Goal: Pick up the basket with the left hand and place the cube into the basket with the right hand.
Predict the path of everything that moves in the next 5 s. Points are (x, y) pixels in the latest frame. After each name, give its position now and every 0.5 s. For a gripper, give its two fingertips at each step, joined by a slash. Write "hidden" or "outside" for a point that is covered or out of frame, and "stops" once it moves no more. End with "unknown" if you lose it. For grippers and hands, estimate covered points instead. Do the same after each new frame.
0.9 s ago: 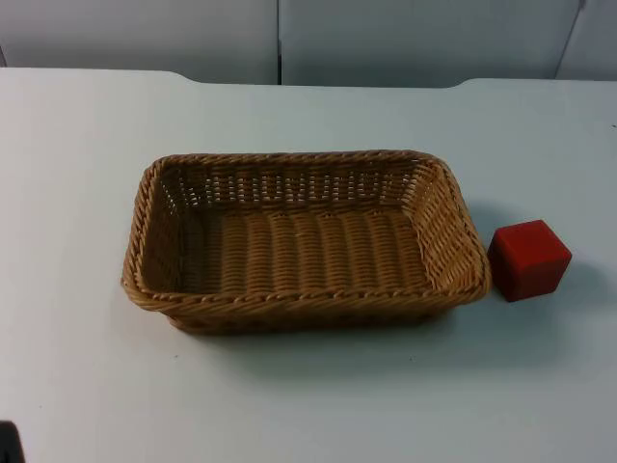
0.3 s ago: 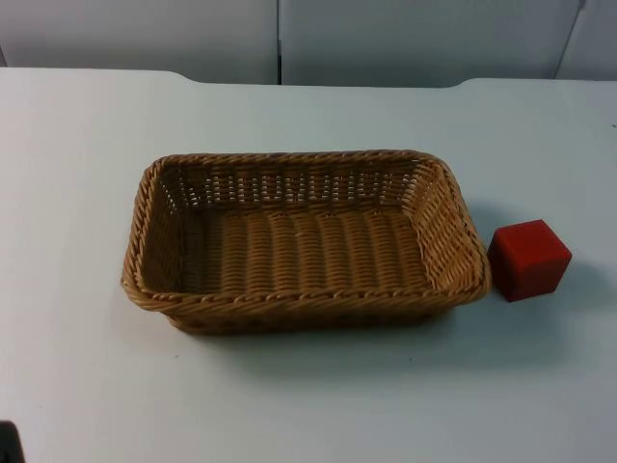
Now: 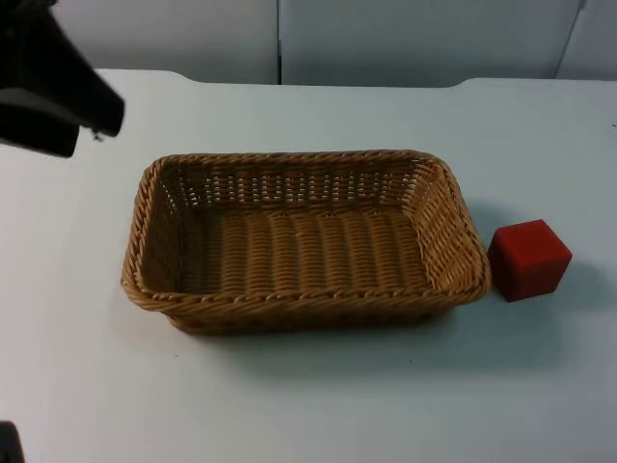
brown wicker basket: (305, 239) (305, 239) (301, 238) (286, 209) (272, 179) (274, 134) stops
left gripper: (116, 129)/(70, 151) (155, 176)/(88, 190) (154, 247)/(132, 245) (138, 208)/(115, 206) (121, 169)/(97, 168) (121, 130)/(97, 130) stops

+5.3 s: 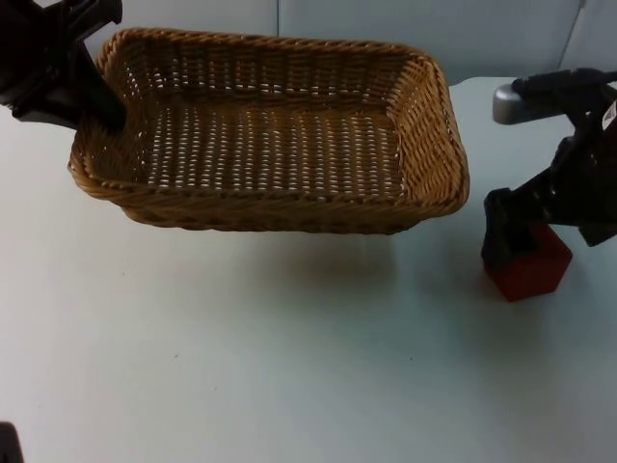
brown wicker basket: (270, 131) (269, 131) (269, 130) (264, 131) (248, 130) (250, 117) (283, 173) (303, 218) (303, 225) stops
red cube: (528, 259) (533, 204) (514, 21) (320, 94) (296, 167) (298, 153) (324, 207) (340, 247) stops
left gripper: (120, 127)/(95, 127) (120, 127)/(95, 127) (120, 127)/(95, 127) (118, 126)/(94, 126) (110, 120)/(86, 119) (111, 112)/(88, 112) (143, 163)/(121, 165) outside outside outside outside
right gripper: (492, 267)/(591, 241) (501, 220)/(558, 195) (479, 35)/(540, 12) (290, 97)/(358, 65) (284, 71)/(376, 50) outside outside outside outside outside outside

